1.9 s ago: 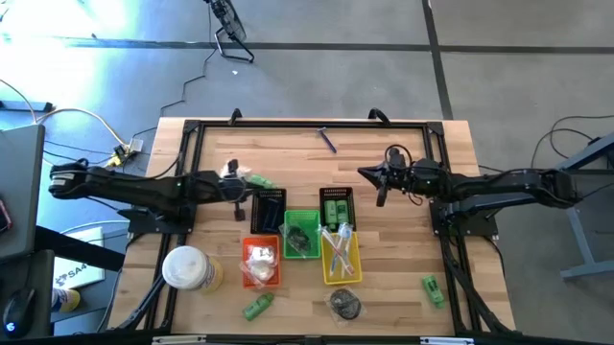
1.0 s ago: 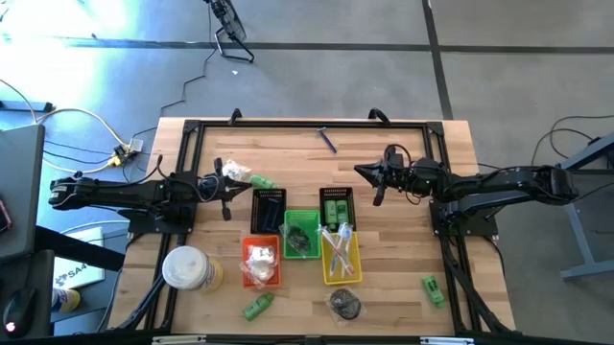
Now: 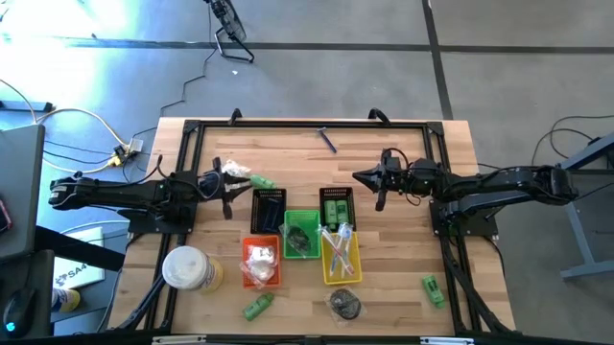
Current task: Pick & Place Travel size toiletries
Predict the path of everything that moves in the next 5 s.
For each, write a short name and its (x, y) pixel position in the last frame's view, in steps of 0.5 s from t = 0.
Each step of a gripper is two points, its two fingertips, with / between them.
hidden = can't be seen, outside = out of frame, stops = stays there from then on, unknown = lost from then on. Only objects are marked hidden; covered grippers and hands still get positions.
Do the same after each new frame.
small green bottle: (261, 181) (261, 181) (261, 181) (261, 181) (261, 181) (261, 181) (262, 182) (267, 179) (274, 174) stops
robot's left gripper: (251, 180)/(252, 185) (249, 174)/(253, 189) (246, 172)/(248, 187) (245, 178)/(246, 192) (244, 167)/(246, 177) (249, 183)/(249, 184) (254, 192)/(254, 192) (265, 179)/(265, 179) (270, 175)/(270, 175) (272, 168)/(272, 168) (276, 166)/(276, 166)

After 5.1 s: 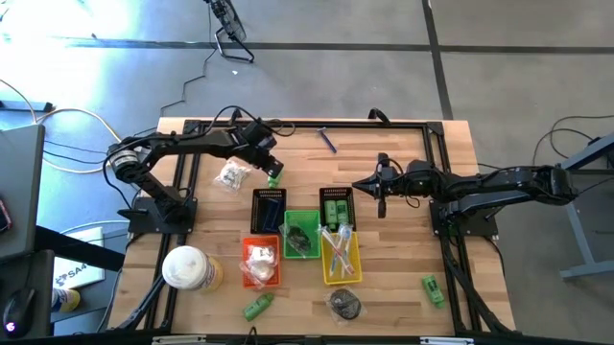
robot's left gripper: (277, 166)/(277, 166) (274, 161)/(275, 162) (271, 159)/(279, 164) (269, 159)/(279, 165) (266, 159)/(277, 163) (270, 166)/(281, 171) stops

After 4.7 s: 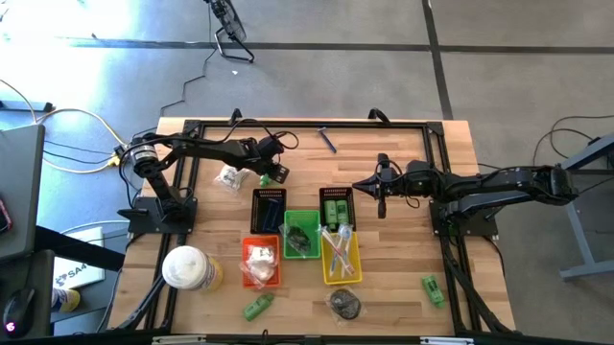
small green bottle: (267, 175) (274, 161) (282, 147) (279, 144) (274, 149) (270, 160) (272, 170) (275, 173) (284, 174) (294, 176) (297, 178)
robot's left gripper: (268, 169)/(276, 173) (269, 168)/(277, 173) (284, 144)/(290, 150) (283, 131)/(286, 141) (278, 138)/(278, 150) (275, 151)/(274, 162) (277, 160)/(276, 172) (281, 164)/(279, 176) (290, 163)/(289, 175) (303, 169)/(301, 181) (304, 170)/(302, 182)
robot's right gripper: (352, 186)/(352, 186) (352, 186)/(352, 186) (352, 186)/(352, 186) (352, 182)/(352, 182) (352, 177)/(352, 177) (334, 181)/(334, 181) (301, 181)/(301, 181) (295, 190)/(295, 175) (291, 191)/(293, 170) (292, 197)/(292, 176) (292, 197)/(292, 177)

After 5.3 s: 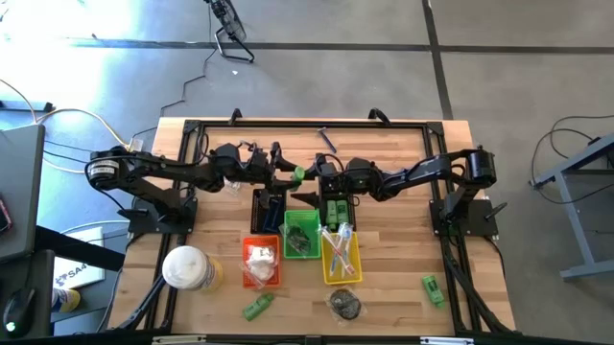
small green bottle: (297, 178) (297, 179) (297, 179) (297, 181) (307, 184) (324, 189) (331, 194) (333, 198) stops
robot's right gripper: (292, 195)/(292, 179) (292, 192)/(292, 181) (292, 192)/(292, 182) (292, 192)/(292, 182) (295, 195)/(295, 184) (318, 198)/(320, 189) (335, 204)/(338, 196) (336, 207)/(340, 197) (339, 205)/(344, 193) (339, 197)/(340, 193) (327, 187)/(327, 187)

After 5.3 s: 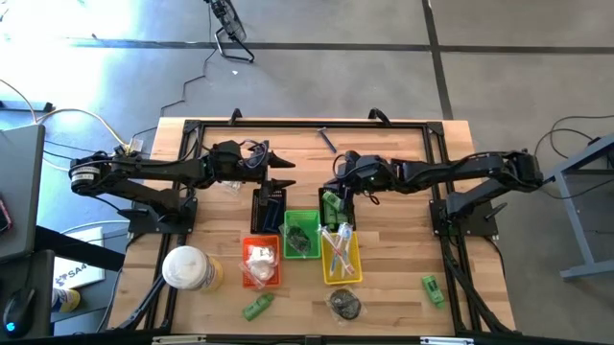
robot's left gripper: (296, 166)/(296, 181) (296, 166)/(296, 181) (293, 159)/(295, 174) (281, 152)/(285, 168) stops
robot's right gripper: (325, 186)/(325, 185) (324, 184)/(324, 184) (323, 174)/(323, 174) (321, 171)/(321, 170) (326, 157)/(326, 157) (329, 149)/(329, 149) (328, 143)/(329, 143) (328, 146)/(335, 138) (329, 149)/(336, 142) stops

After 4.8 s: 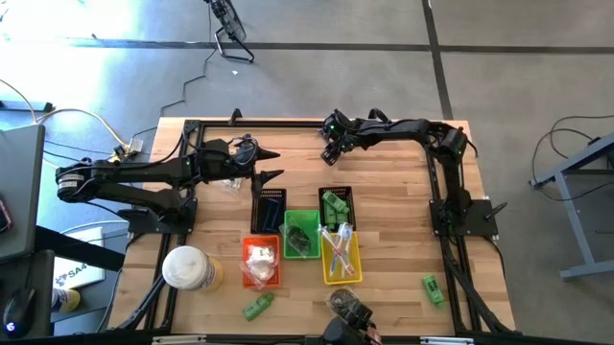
blue disposable razor: (327, 140) (327, 140) (326, 141) (325, 140) (323, 135) (328, 129) (339, 123) (340, 129) (335, 140) (334, 148) (332, 155)
robot's left gripper: (280, 155)/(284, 169) (280, 155)/(284, 169) (280, 155)/(284, 169) (280, 155)/(284, 170) (280, 155)/(284, 170) (280, 156)/(284, 170) (280, 156)/(283, 171) (280, 156)/(283, 171) (280, 156)/(283, 171) (281, 157)/(285, 171) (293, 153)/(297, 167)
robot's right gripper: (330, 151)/(337, 144) (332, 150)/(335, 146) (333, 149)/(334, 147) (333, 148)/(334, 147) (331, 144)/(332, 142) (333, 133)/(334, 132) (350, 129)/(351, 127) (352, 142)/(353, 141) (340, 153)/(340, 152) (338, 160)/(338, 159) (336, 164)/(336, 163)

